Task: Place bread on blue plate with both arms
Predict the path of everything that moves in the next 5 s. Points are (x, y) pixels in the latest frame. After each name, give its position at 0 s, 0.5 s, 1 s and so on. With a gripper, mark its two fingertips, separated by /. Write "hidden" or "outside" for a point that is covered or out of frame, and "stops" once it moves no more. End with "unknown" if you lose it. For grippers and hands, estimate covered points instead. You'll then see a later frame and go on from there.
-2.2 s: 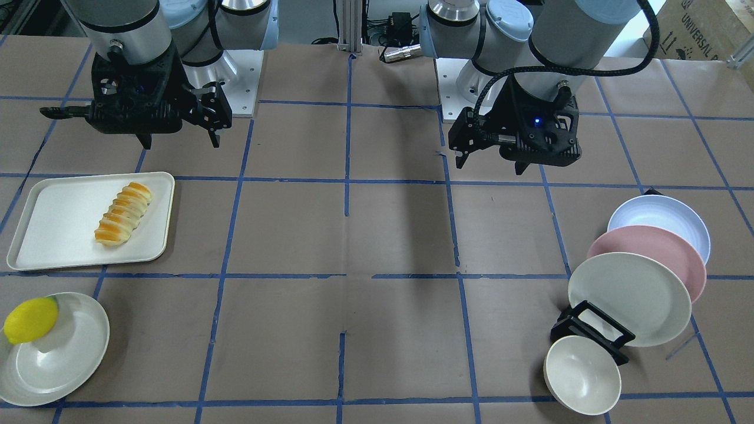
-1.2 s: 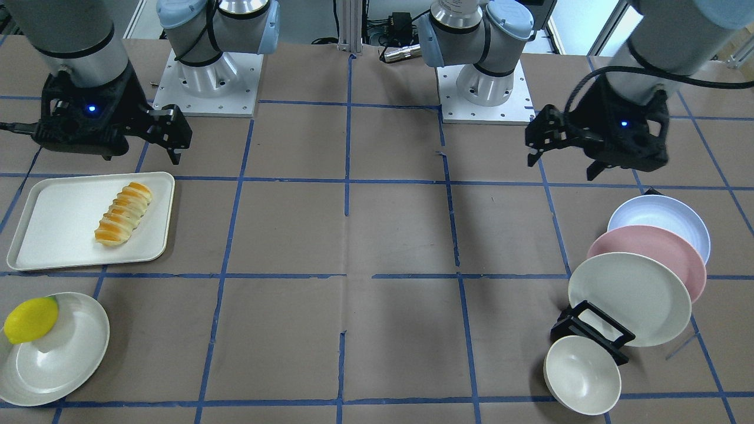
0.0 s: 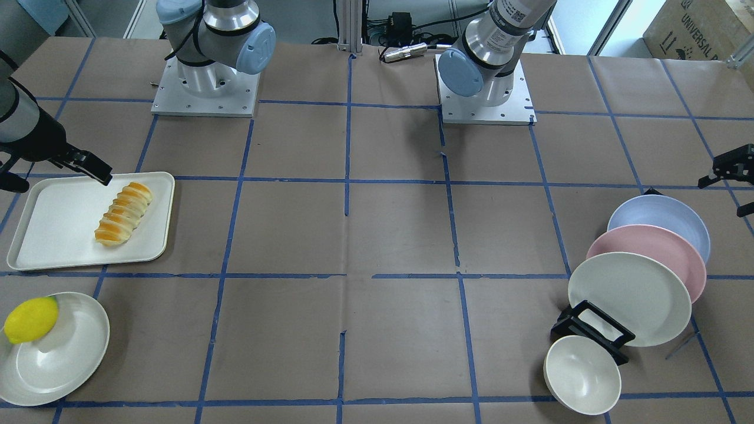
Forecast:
striped bread roll: (124, 213) (124, 213) (124, 213) (124, 213) (124, 213) (126, 213) (132, 211) (109, 211) (84, 212) (108, 215) (163, 219)
blue plate: (659, 232) (659, 232) (659, 232) (665, 232) (680, 230) (689, 216) (687, 179) (600, 196) (507, 217) (438, 238) (383, 258)
robot's left gripper: (737, 211)/(701, 184) (723, 243)/(692, 219) (709, 258)/(681, 235) (696, 260)/(681, 247) (712, 256)/(709, 254) (747, 241)/(743, 239) (743, 196)/(740, 195) (656, 195)/(653, 193) (557, 226)/(553, 225) (482, 234)/(479, 234) (393, 245)/(388, 246)
robot's right gripper: (107, 181)/(65, 165) (109, 200)/(70, 184) (122, 221)/(85, 206) (125, 238)/(90, 224) (137, 232)/(102, 219) (138, 230)/(112, 220) (134, 227)/(128, 224) (106, 226)/(100, 224) (65, 223)/(59, 222) (134, 228)/(127, 228) (197, 226)/(190, 227)

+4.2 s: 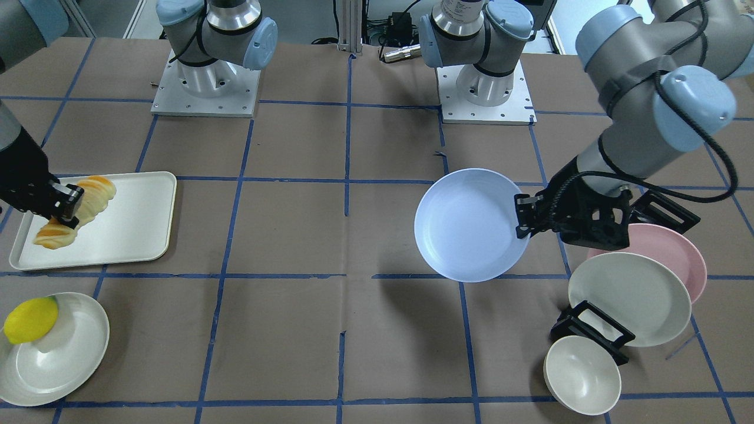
striped bread roll: (74, 212) (129, 217) (184, 221) (249, 230) (309, 250) (325, 266) (329, 276) (328, 280) stops
blue plate: (471, 225) (416, 245) (362, 266) (329, 278) stops
robot's left gripper: (525, 234)/(521, 233) (451, 235)/(447, 235) (376, 250)/(368, 251) (422, 257)/(380, 255) (517, 237)/(465, 229) (591, 185)/(535, 177) (587, 172)/(532, 164) (581, 178)/(527, 171) (571, 170)/(517, 166) (560, 162)/(510, 165) (546, 162)/(497, 164)
robot's right gripper: (74, 226)/(67, 225) (171, 227)/(164, 227) (206, 226)/(199, 227) (244, 226)/(237, 228) (320, 247)/(314, 249) (331, 260)/(326, 262) (336, 272)/(331, 274) (343, 277)/(331, 283) (352, 260)/(314, 278) (338, 249)/(289, 269) (294, 259)/(230, 276)

